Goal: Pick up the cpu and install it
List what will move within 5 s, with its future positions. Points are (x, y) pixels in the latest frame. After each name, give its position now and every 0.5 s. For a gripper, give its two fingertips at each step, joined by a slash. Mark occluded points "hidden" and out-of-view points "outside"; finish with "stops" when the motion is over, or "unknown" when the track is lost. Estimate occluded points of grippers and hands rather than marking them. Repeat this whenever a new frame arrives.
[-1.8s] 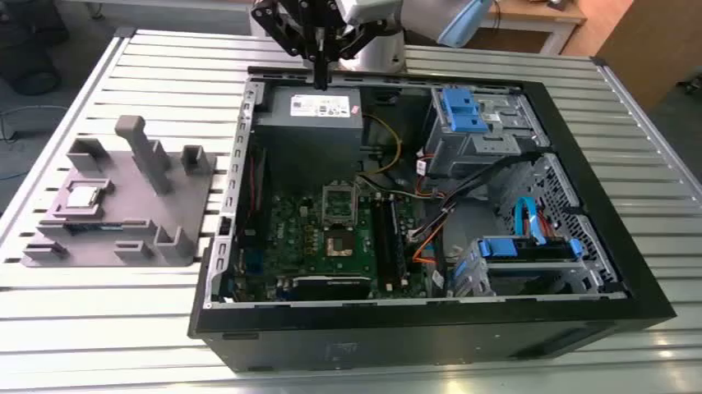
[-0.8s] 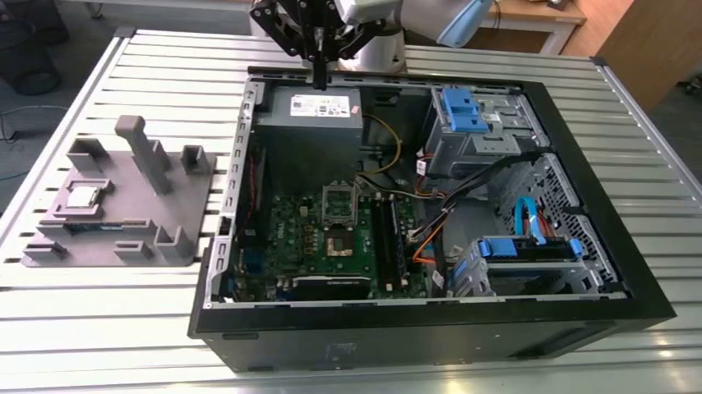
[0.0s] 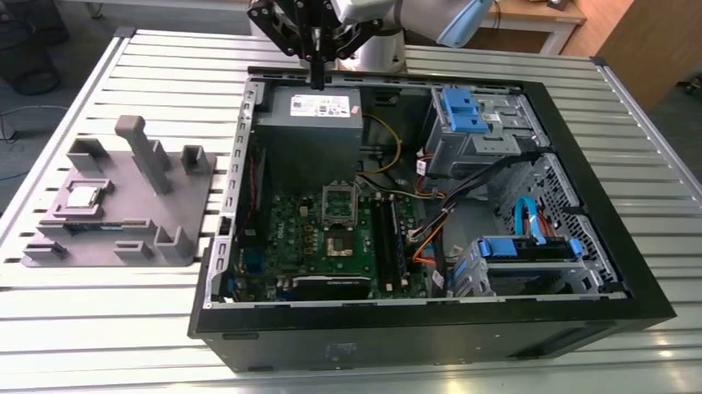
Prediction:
gripper: (320, 94)/(320, 94) (318, 94)/(317, 94) (317, 94)/(317, 94) (315, 94)/(315, 94) (312, 94)/(312, 94) (310, 94)/(310, 94) (309, 94)/(309, 94) (308, 94)/(307, 94) (305, 94)/(305, 94) stops

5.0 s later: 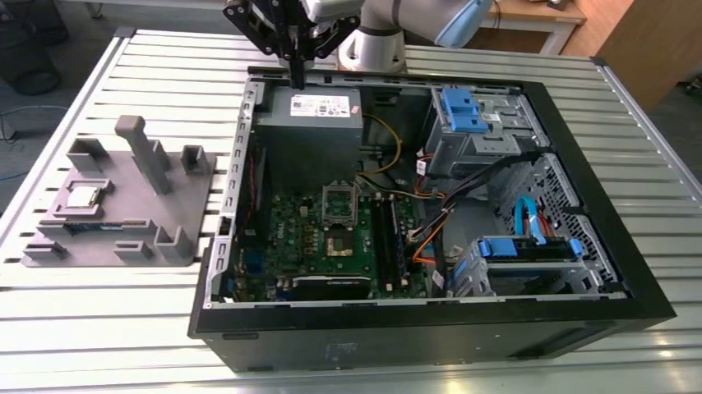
gripper: (302, 94)/(301, 94) (294, 93)/(294, 93) (293, 93)/(293, 93) (290, 93)/(289, 93) (284, 93)/(284, 93) (277, 93)/(276, 93) (271, 93)/(270, 93) (264, 92)/(264, 92) (258, 92)/(258, 92) (252, 92)/(252, 92) (246, 92)/(246, 92)

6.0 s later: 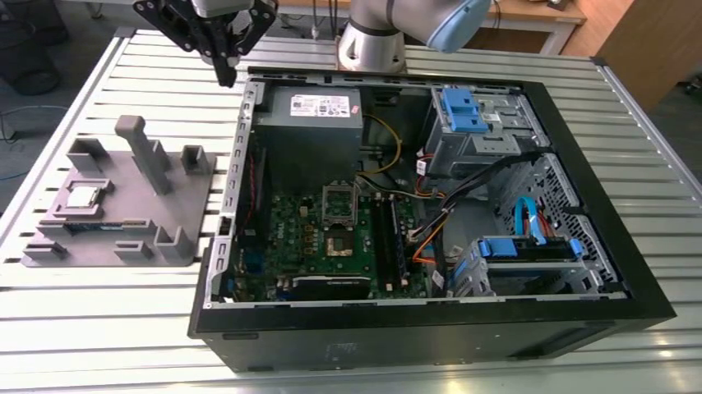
gripper: (232, 92)/(232, 92) (223, 92)/(222, 91) (212, 91)/(211, 91) (201, 92)/(201, 92) (191, 92)/(190, 92) (180, 92)/(179, 92) (169, 92)/(168, 92) (159, 93)/(158, 93) (151, 93)/(151, 93) (139, 93)/(138, 93) (137, 93)/(137, 93)

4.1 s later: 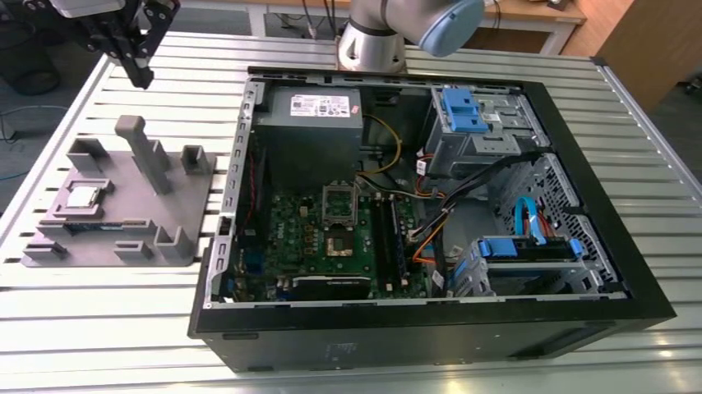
gripper: (150, 93)/(150, 93) (138, 93)/(137, 93) (137, 93)/(136, 93) (134, 93)/(133, 93) (129, 94)/(128, 94) (122, 97)/(121, 97) (115, 100)/(114, 100) (105, 104)/(105, 104) (98, 107)/(98, 107) (91, 111)/(90, 110) (84, 114)/(83, 114)

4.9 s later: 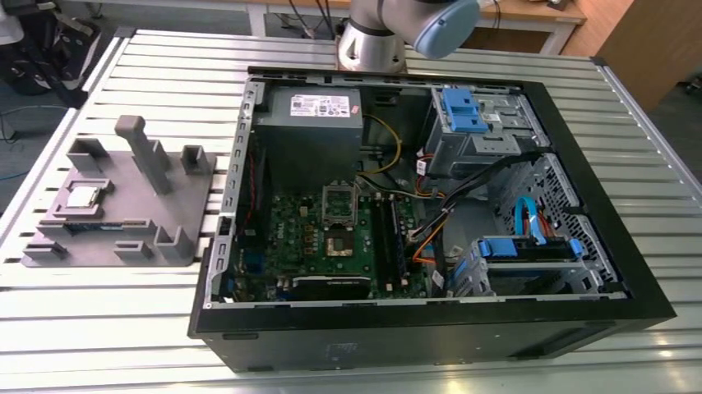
gripper: (85, 113)/(85, 113) (81, 115)/(80, 115) (80, 116)/(80, 116) (80, 116)/(79, 116) (78, 118)/(78, 118) (75, 122)/(75, 122) (74, 128)/(74, 128) (72, 134)/(71, 134) (70, 138)/(70, 138) (68, 143)/(67, 143) (65, 148)/(64, 148)

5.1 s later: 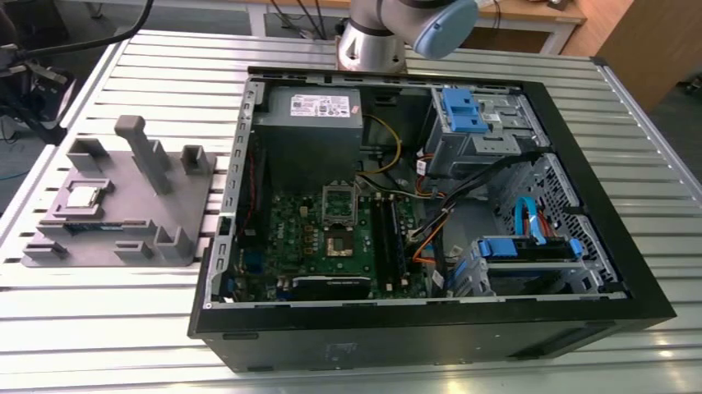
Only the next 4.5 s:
gripper: (64, 149)/(63, 149) (61, 154)/(60, 154) (59, 159)/(58, 159) (59, 164)/(58, 164) (60, 169)/(60, 169) (61, 174)/(61, 174) (63, 178)/(63, 178) (66, 183)/(65, 182) (69, 186)/(69, 186) (70, 187)/(70, 187)

